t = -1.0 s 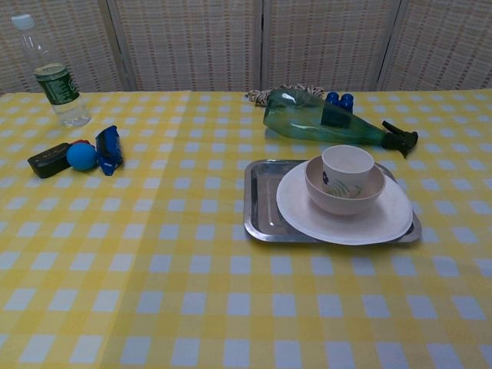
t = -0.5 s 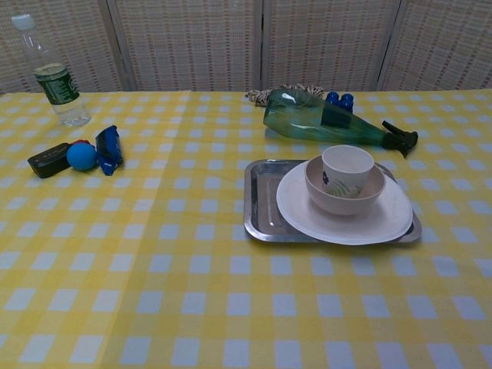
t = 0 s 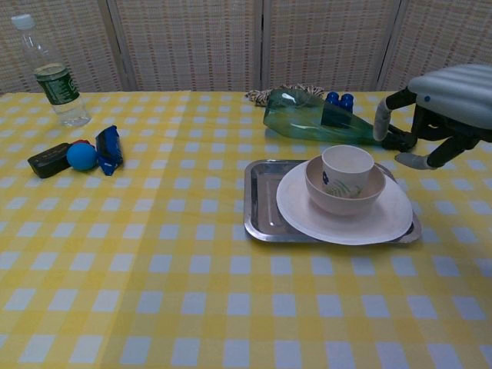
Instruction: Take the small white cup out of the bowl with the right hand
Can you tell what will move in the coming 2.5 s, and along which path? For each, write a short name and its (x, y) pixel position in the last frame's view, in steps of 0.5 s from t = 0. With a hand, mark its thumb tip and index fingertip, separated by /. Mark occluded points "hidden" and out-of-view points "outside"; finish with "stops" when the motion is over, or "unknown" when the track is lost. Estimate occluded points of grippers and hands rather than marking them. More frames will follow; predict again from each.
small white cup with leaf print: (346, 175) (346, 175) (330, 165) (276, 165) (223, 189) (205, 210)
pale pink bowl: (344, 184) (344, 184) (338, 186) (321, 187) (320, 187) hidden
white paper plate: (344, 201) (344, 201) (339, 201) (323, 201) stops
right robot hand: (397, 158)/(379, 138) (357, 184)/(343, 168) (341, 174)/(333, 160) (294, 171)/(288, 158) (244, 204)/(221, 178) (232, 236)/(184, 190)

